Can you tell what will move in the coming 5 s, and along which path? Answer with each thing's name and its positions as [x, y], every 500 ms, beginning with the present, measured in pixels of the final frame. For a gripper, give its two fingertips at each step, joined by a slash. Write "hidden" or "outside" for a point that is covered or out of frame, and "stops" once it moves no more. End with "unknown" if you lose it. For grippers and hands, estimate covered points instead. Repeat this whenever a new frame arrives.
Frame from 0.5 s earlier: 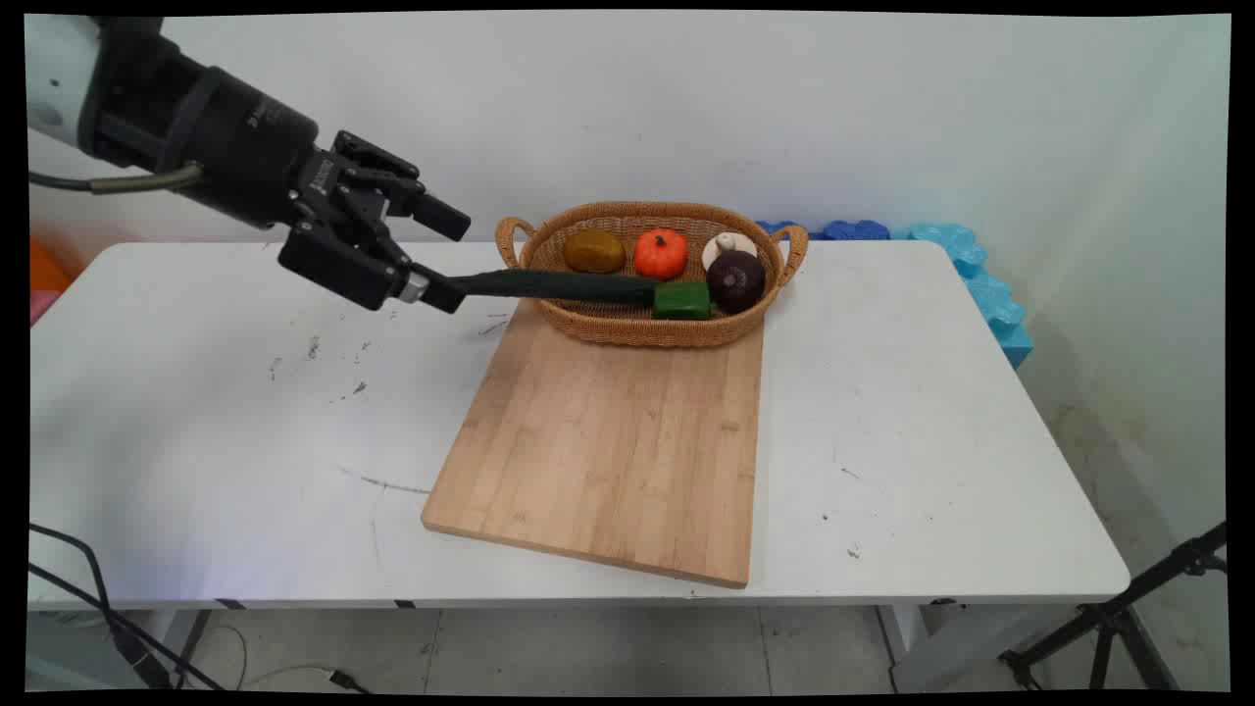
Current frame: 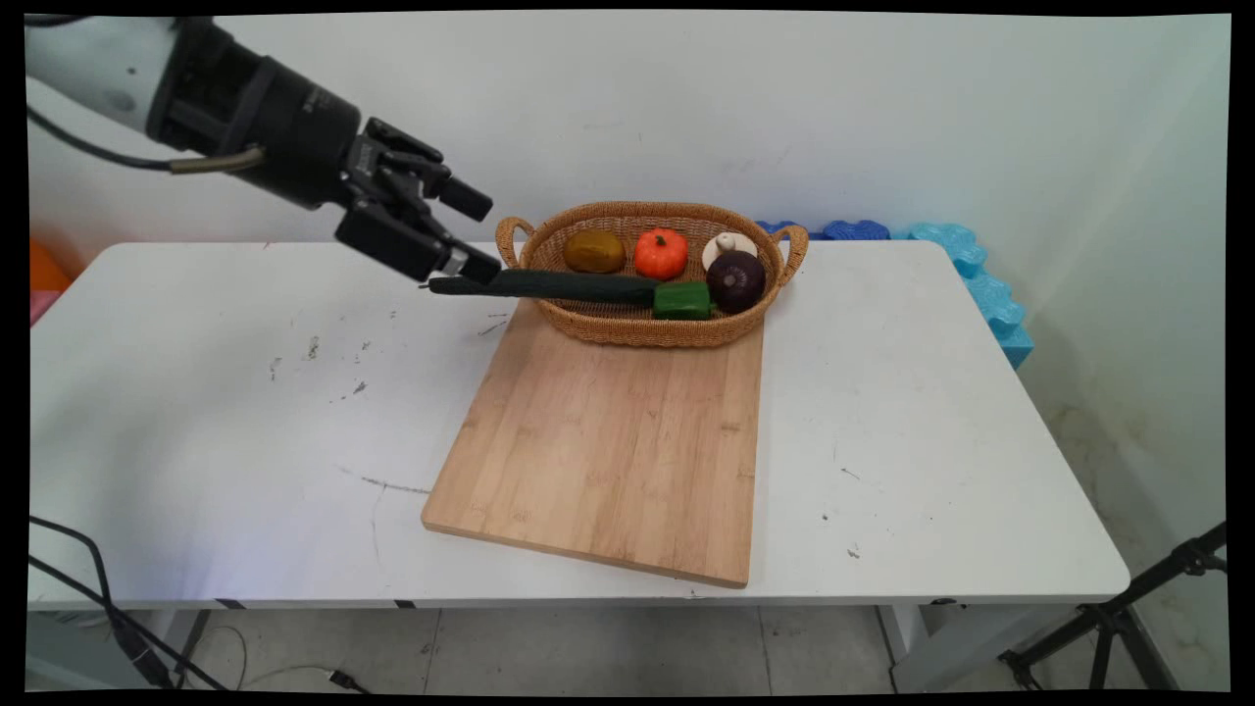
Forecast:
long dark green cucumber: [555, 286] [555, 286] [555, 286] [555, 286] [555, 286] [555, 286] [557, 285] [556, 277] [554, 227] [542, 218] [522, 286]
black two-finger gripper: [496, 275]/[488, 210] [533, 254]/[531, 217] [571, 233]/[575, 224] [581, 256]/[583, 244] [590, 278]/[591, 263] [596, 293]/[596, 277] [594, 297]/[596, 281] [595, 288]/[596, 274] [597, 238]/[598, 223] [585, 229]/[588, 211] [558, 299]/[565, 276]

